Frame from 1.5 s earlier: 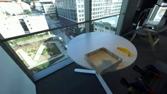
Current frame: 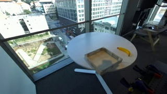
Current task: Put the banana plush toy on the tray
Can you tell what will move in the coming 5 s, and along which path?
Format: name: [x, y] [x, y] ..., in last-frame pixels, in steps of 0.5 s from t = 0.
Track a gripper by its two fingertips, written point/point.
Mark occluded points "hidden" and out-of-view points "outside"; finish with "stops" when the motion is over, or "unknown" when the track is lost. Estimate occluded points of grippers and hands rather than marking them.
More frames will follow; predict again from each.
gripper: [140, 27]/[134, 30] [139, 27]/[133, 30] [135, 26]/[129, 28] [133, 25]/[126, 26] [134, 23]/[126, 24] [132, 21]/[124, 23] [131, 22]/[123, 23] [131, 21]/[123, 22] [131, 20]/[124, 21] [130, 20]/[124, 22] [129, 24]/[123, 25]

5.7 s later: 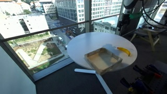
gripper: [125, 29]/[119, 31] [121, 33]/[115, 35] [120, 36]/[115, 38] [121, 38]/[116, 40] [121, 40]/[116, 42] [122, 42]/[117, 44] [125, 43]/[119, 44] [127, 43]/[121, 44] [128, 43]/[123, 44] [129, 44]/[123, 46] [128, 46]/[123, 48]

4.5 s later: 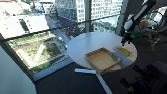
gripper: [129, 44]/[123, 46] [128, 46]/[123, 48] [128, 46]/[123, 48] [128, 46]/[123, 48] [127, 45]/[122, 47] [127, 46]/[121, 48] [127, 47]/[121, 49] [127, 48]/[121, 50] [127, 48]/[121, 50] [126, 50]/[122, 51] [125, 50]/[123, 51]

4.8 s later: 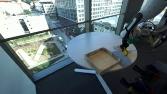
yellow banana plush toy: [124, 50] [124, 50] [124, 49] [125, 47] [126, 45] [127, 43] [128, 43] [128, 42] [126, 43] [123, 43] [120, 44]
gripper: [125, 50]/[123, 51] [125, 50]/[123, 51] [125, 49]/[123, 50] [126, 47]/[123, 47] [126, 45]/[124, 45] [128, 43]/[125, 43] [128, 42]/[126, 43] [129, 42]/[127, 43] [127, 42]/[125, 43] [123, 43]/[121, 44] [120, 44]/[118, 45]

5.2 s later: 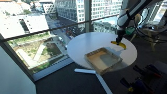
yellow banana plush toy: [119, 44] [117, 45] [116, 45] [114, 46] [114, 46] [114, 46] [112, 46] [110, 46] [109, 47] [108, 48] [107, 50]
gripper: [119, 44]/[118, 45] [117, 44]/[116, 46] [116, 45]/[115, 46] [114, 45]/[113, 47] [114, 45]/[113, 47] [114, 46]/[113, 47] [113, 46]/[111, 47] [110, 45]/[109, 47] [110, 46]/[108, 48] [108, 47]/[107, 49] [107, 49]/[105, 50]

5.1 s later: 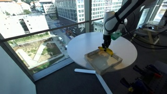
yellow banana plush toy: [106, 50] [106, 52] [106, 53] [105, 56] [106, 57] [108, 56] [107, 58] [107, 59] stops
gripper: [107, 49]/[105, 51] [106, 51]/[105, 52] [106, 52]/[104, 54] [106, 53]/[104, 54] [107, 52]/[103, 55] [107, 51]/[103, 54] [107, 51]/[102, 54] [107, 50]/[102, 53] [107, 48]/[102, 51] [108, 46]/[102, 49] [108, 44]/[102, 47]

